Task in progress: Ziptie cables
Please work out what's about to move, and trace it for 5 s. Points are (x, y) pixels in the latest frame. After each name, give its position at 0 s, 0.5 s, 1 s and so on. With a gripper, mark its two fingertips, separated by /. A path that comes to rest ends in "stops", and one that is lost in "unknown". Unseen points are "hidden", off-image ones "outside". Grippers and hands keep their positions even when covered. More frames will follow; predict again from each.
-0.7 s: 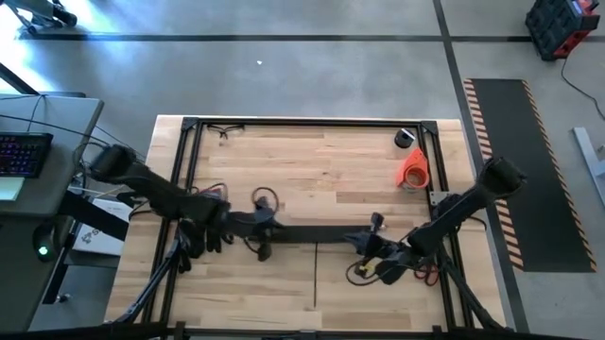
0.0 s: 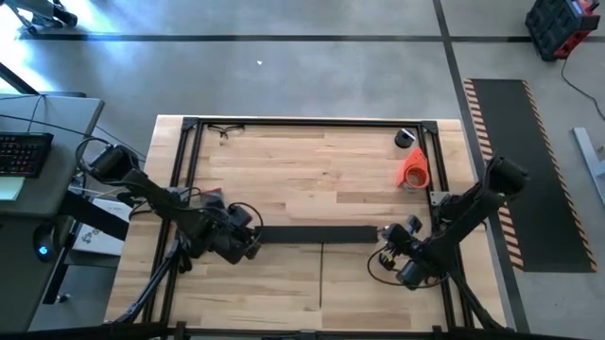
robot's left gripper: (252, 231)/(252, 231) (258, 227)/(258, 227) (252, 221)/(252, 221) (258, 220)/(258, 220) (252, 193)/(252, 193) (245, 180)/(245, 180) stops
robot's right gripper: (382, 234)/(382, 234) (375, 238)/(375, 238) (384, 235)/(384, 235) (391, 227)/(391, 227) (387, 224)/(387, 224) (389, 221)/(389, 221) (389, 223)/(389, 223) (397, 227)/(397, 227) (389, 214)/(389, 214) (382, 203)/(382, 203) (379, 190)/(379, 190)

